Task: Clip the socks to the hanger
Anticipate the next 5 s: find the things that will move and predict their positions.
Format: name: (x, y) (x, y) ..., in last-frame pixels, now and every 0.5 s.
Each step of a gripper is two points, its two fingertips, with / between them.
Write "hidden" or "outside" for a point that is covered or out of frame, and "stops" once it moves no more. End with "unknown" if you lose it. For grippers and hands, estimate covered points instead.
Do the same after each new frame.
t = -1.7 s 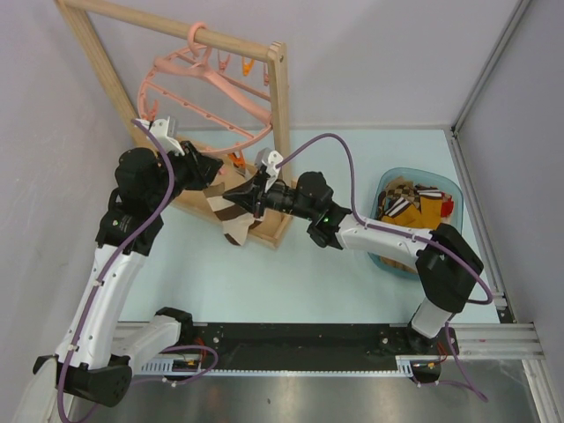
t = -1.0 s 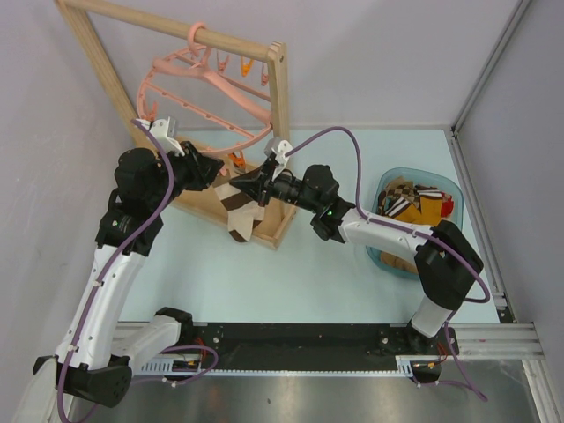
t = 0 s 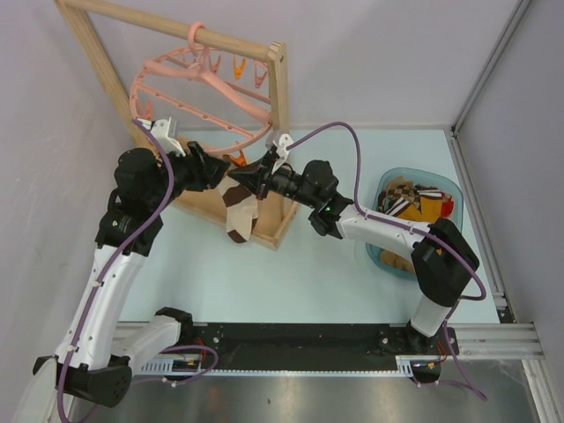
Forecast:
brown and cream striped sock: (247, 194) (257, 188) (267, 183) stops
robot's left gripper: (212, 161)/(228, 161) (194, 159)/(223, 159) (172, 162)/(203, 161) (188, 160)/(212, 161) (186, 165)/(210, 165) (190, 163)/(213, 163) (200, 160)/(220, 161) (206, 156)/(223, 158) stops
robot's right gripper: (230, 171)/(230, 171) (228, 173)/(238, 160) (233, 171)/(246, 158) (235, 172)/(249, 158) (236, 171)/(250, 158) (237, 170)/(251, 157) (241, 165)/(255, 151) (242, 166)/(255, 153) stops

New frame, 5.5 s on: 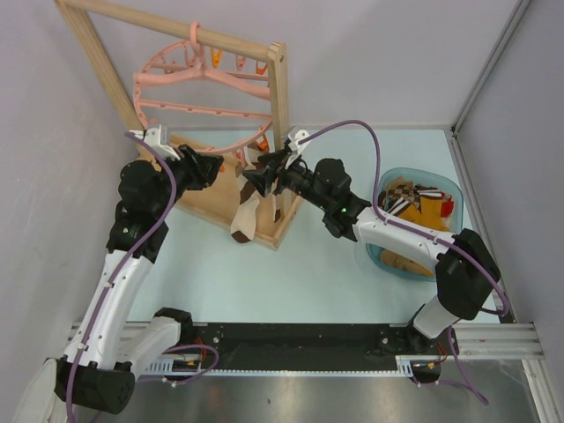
mustard sock with striped cuff: (403, 215) (403, 215) (403, 215) (401, 220) (401, 222) (397, 224) (397, 225) (397, 226) (396, 226) (362, 211) (279, 222)
mustard sock with striped cuff: (430, 222) (430, 222) (430, 223) (428, 234) (428, 234) (428, 234) (428, 234) (428, 234) (428, 234) (432, 227) (433, 226)
robot's left gripper: (210, 158)/(221, 157) (211, 157)/(219, 156) (210, 158)/(217, 157) (209, 158)/(216, 157) (211, 159)/(217, 158) (211, 159)/(218, 158) (211, 159)/(217, 158) (211, 159)/(218, 158) (211, 159)/(218, 158) (215, 159)/(222, 158) (225, 158)/(230, 158)
robot's right gripper: (244, 171)/(258, 158) (244, 172)/(258, 159) (275, 178)/(293, 166) (390, 178)/(413, 181) (398, 220)/(417, 225) (393, 232)/(411, 236) (391, 201)/(407, 202) (396, 211)/(400, 211) (409, 201)/(409, 201) (361, 179)/(361, 179) (268, 188)/(268, 188)

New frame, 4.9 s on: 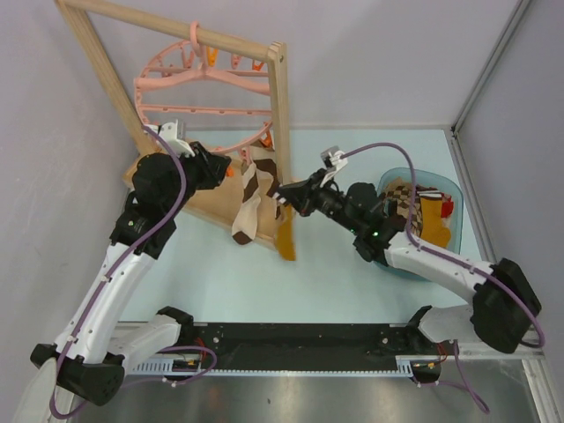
mustard sock with striped cuff: (284, 225) (260, 213) (247, 214) (252, 213) (254, 212) (247, 216) (249, 215) (246, 211) (233, 204) (227, 203) (222, 202)
robot's left gripper: (223, 158)/(228, 158) (229, 157)/(234, 156) (229, 157)/(234, 156) (230, 157)/(235, 156) (231, 156)/(235, 155) (230, 157)/(235, 156) (230, 157)/(235, 156) (224, 162)/(241, 158) (198, 162)/(223, 160) (172, 165)/(201, 164) (167, 158)/(191, 160)
robot's right gripper: (280, 187)/(281, 187) (244, 182)/(245, 182) (240, 179)/(241, 179) (238, 177)/(238, 177) (238, 176)/(238, 176) (235, 179)/(235, 179) (236, 177)/(236, 177) (235, 175)/(242, 168) (236, 176)/(248, 167) (250, 183)/(268, 166) (268, 204)/(284, 185)

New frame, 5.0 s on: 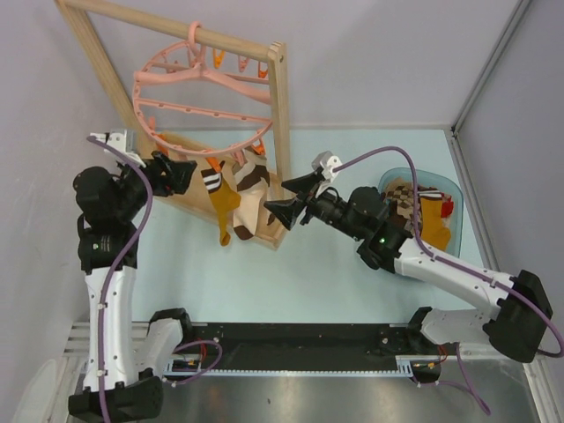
mustard sock with striped cuff: (433, 226) (433, 226) (433, 226) (433, 226) (433, 226) (433, 226) (432, 226) (431, 233) (431, 236) stops
robot's left gripper: (169, 160)/(194, 161) (167, 159)/(182, 161) (168, 154)/(183, 158) (179, 151)/(192, 157) (181, 146)/(191, 152) (190, 150)/(193, 151) (194, 155)/(200, 156) (198, 163)/(204, 162) (195, 163)/(201, 161) stops
robot's right gripper: (265, 202)/(281, 183) (278, 213)/(292, 192) (278, 217)/(292, 195) (277, 218)/(291, 196) (276, 218)/(290, 197) (276, 218)/(290, 198) (290, 212)/(309, 196) (366, 189)/(391, 190) (426, 197)/(445, 205) (423, 200)/(432, 203) (429, 201)/(429, 201)

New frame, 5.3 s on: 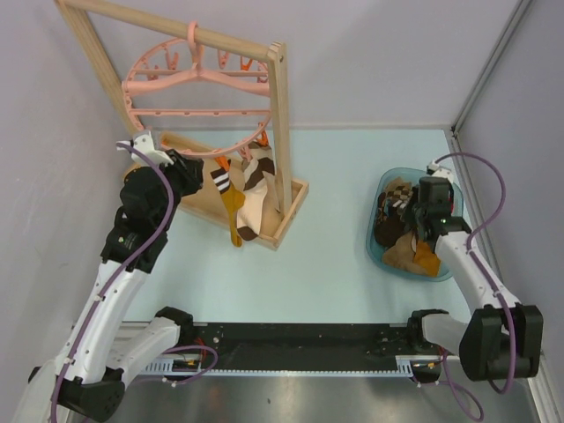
mustard sock with striped cuff: (427, 241) (414, 249) (405, 248) (403, 243) (369, 227) (288, 216) (235, 225) (231, 221) stops
robot's right gripper: (409, 212)/(409, 212) (385, 245)/(396, 248) (386, 229)/(397, 230) (393, 229)/(393, 229) (373, 204)/(373, 204) (270, 189)/(270, 189) (227, 190)/(227, 190) (218, 186)/(218, 186) (217, 187)/(217, 187) (217, 186)/(217, 186) (214, 181)/(214, 181)

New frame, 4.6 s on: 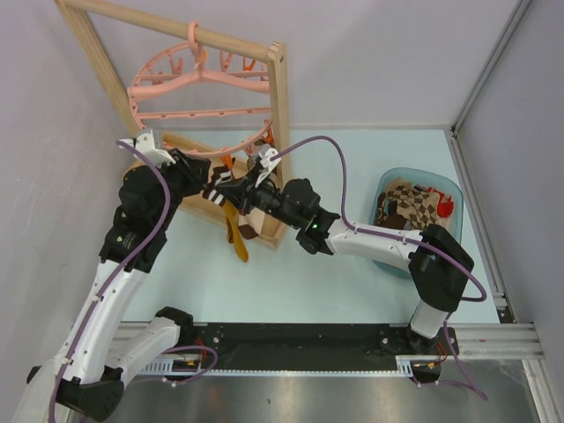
mustard sock with striped cuff: (229, 219) (229, 219) (228, 218) (226, 215) (220, 212) (218, 212) stops
robot's left gripper: (201, 162)/(207, 160) (201, 161)/(207, 160) (200, 161)/(207, 158) (182, 169)/(210, 162) (145, 166)/(180, 159) (133, 166)/(168, 156) (148, 162)/(164, 156) (152, 152)/(168, 155) (161, 150)/(171, 157) (173, 148)/(175, 150) (175, 148)/(176, 150)
robot's right gripper: (217, 186)/(217, 186) (214, 181)/(214, 181) (211, 179)/(212, 178) (211, 185)/(224, 173) (241, 168)/(264, 156) (291, 175)/(320, 161) (300, 206)/(324, 188) (299, 214)/(321, 193) (296, 217)/(317, 196) stops

